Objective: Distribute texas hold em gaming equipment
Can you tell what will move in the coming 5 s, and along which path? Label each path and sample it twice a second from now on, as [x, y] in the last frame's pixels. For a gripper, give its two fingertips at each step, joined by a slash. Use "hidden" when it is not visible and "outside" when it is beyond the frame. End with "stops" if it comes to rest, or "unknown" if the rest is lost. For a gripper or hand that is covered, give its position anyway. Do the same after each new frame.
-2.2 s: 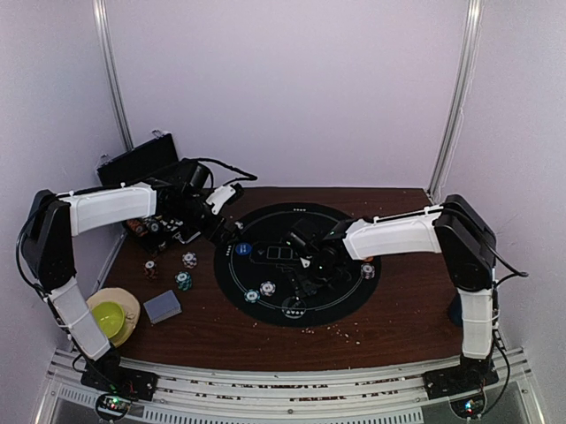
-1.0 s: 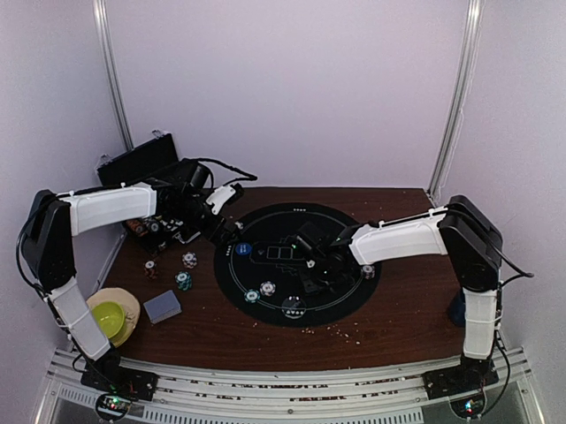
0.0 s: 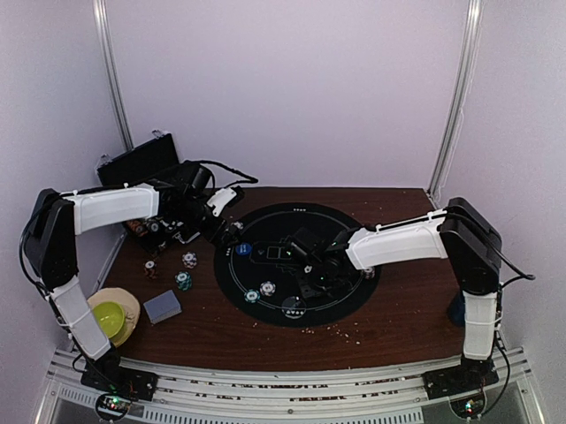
right gripper: [304, 298]/[301, 287] [309, 298]/[305, 287] [325, 294]/[322, 284] [348, 292]/[346, 281] [355, 291]/[353, 280] stops

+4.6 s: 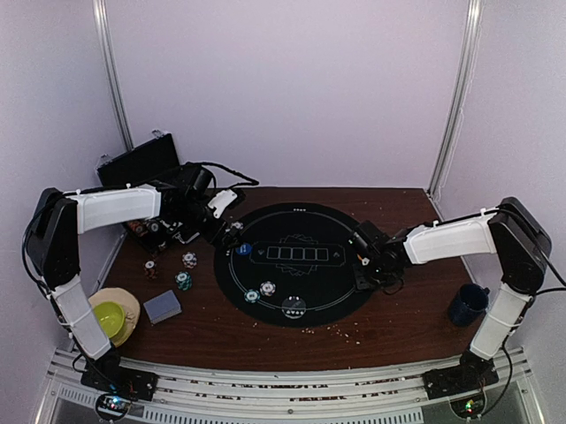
left gripper: [226, 247]/[239, 238] [226, 247]/[239, 238] [226, 247]/[239, 238] [226, 247]/[239, 238] [213, 239]/[227, 230] [182, 240]/[196, 231] [152, 251]/[166, 243] [149, 266]/[164, 259] [149, 271]/[164, 266] [148, 271]/[160, 266] [147, 270]/[157, 265]
right gripper: [358, 289]/[357, 278] [356, 289]/[356, 277] [356, 291]/[355, 276] [354, 289]/[352, 272] [354, 279]/[353, 259] [347, 283]/[346, 261] [336, 298]/[334, 276] [333, 298]/[333, 276] stops

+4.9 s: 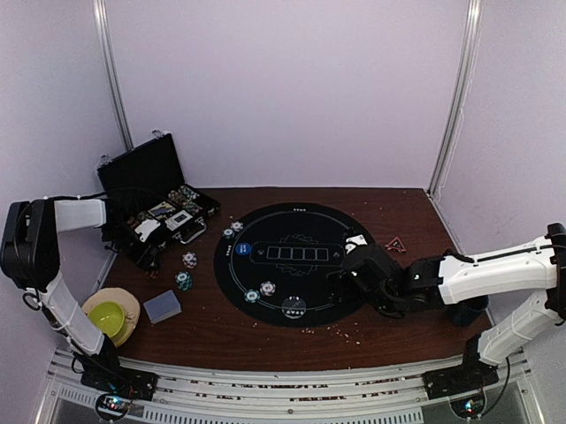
red and black poker chip stack: [150, 266] [150, 266] [150, 266] [148, 262] [151, 245] [190, 227] [208, 235] [224, 242] stops
left gripper: [147, 270]/[157, 265] [146, 270]/[157, 264] [146, 269]/[157, 264] [143, 265]/[154, 260] [146, 248]/[156, 243] [185, 230]/[196, 225] [203, 238]/[214, 232] [219, 245]/[229, 238] [219, 248]/[230, 240] [220, 246]/[231, 239] [220, 244]/[232, 236]

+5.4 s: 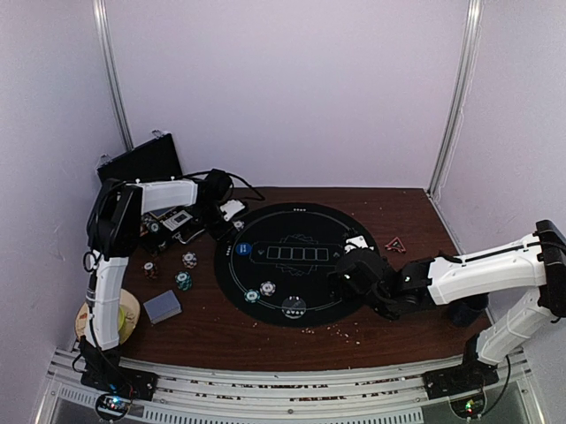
left gripper: [219, 243]/[233, 235] [202, 232]/[217, 223] [154, 253]/[168, 244] [145, 261]/[159, 253] [146, 269]/[160, 262] [147, 273]/[160, 266] [147, 274]/[158, 267] [147, 274]/[157, 268] [147, 274]/[156, 268] [146, 272]/[156, 266] [148, 266]/[159, 259]

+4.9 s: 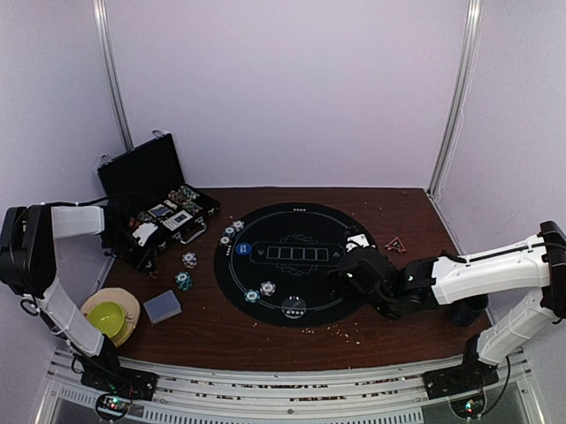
red and black poker chip stack: [149, 265] [162, 250] [225, 243] [255, 257] [255, 282] [258, 297] [264, 304] stops
left gripper: [145, 269]/[156, 263] [157, 255]/[167, 248] [220, 248]/[230, 240] [250, 261]/[260, 253] [249, 286]/[260, 279] [253, 301]/[263, 294] [258, 309]/[269, 301] [259, 309]/[270, 301] [259, 310]/[270, 301] [258, 310]/[270, 300] [245, 303]/[259, 291]
right gripper: [333, 295]/[332, 275] [333, 295]/[332, 275] [348, 285]/[349, 262] [356, 280]/[357, 256] [355, 281]/[356, 257] [353, 281]/[355, 258] stops

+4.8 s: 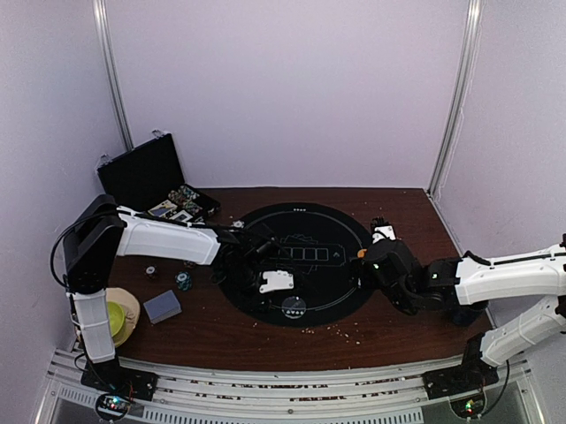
red and black poker chip stack: [151, 272] [151, 272] [151, 272] [151, 272] [151, 272] [151, 272] hidden hidden hidden [156, 269] [194, 256]
left gripper: [257, 311]/[271, 299] [227, 291]/[241, 280] [196, 271]/[211, 261] [163, 259]/[177, 250] [145, 264]/[159, 257] [147, 275]/[160, 268] [148, 279]/[160, 272] [148, 278]/[159, 271] [147, 276]/[158, 270] [152, 273]/[162, 267] [189, 260]/[199, 253]

